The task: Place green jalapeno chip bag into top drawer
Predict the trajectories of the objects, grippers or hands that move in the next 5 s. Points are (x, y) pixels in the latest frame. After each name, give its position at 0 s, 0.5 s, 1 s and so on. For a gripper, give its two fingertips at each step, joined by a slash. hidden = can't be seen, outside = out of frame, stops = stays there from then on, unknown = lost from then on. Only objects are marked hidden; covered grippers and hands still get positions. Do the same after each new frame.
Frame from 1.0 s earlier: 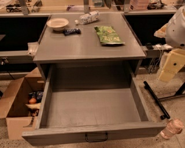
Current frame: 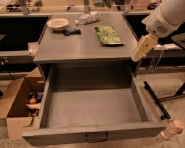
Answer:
green jalapeno chip bag: (109, 35) (109, 35) (109, 35) (109, 35) (109, 35) (109, 35) (109, 35) (109, 35) (108, 35) (104, 35) (103, 33)
robot gripper with yellow fingers: (134, 60)/(136, 52) (124, 50)/(127, 44) (123, 50)/(126, 44) (119, 48)/(122, 42) (109, 43)/(113, 38) (104, 42)/(109, 37) (100, 42)/(106, 36) (97, 43)/(103, 36) (96, 44)/(103, 37) (99, 41)/(102, 38) (102, 36)/(103, 33)

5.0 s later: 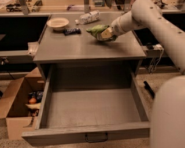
green jalapeno chip bag: (103, 33) (109, 24) (111, 23) (108, 29) (107, 46) (106, 62) (106, 66) (108, 81) (110, 96) stops
robot gripper with yellow fingers: (102, 36)/(103, 33) (108, 29)/(109, 25) (110, 27)/(111, 23) (109, 34)/(110, 29) (110, 51)/(110, 45) (111, 67)/(111, 60) (110, 71)/(110, 64) (113, 83)/(113, 77) (114, 98)/(113, 92) stops

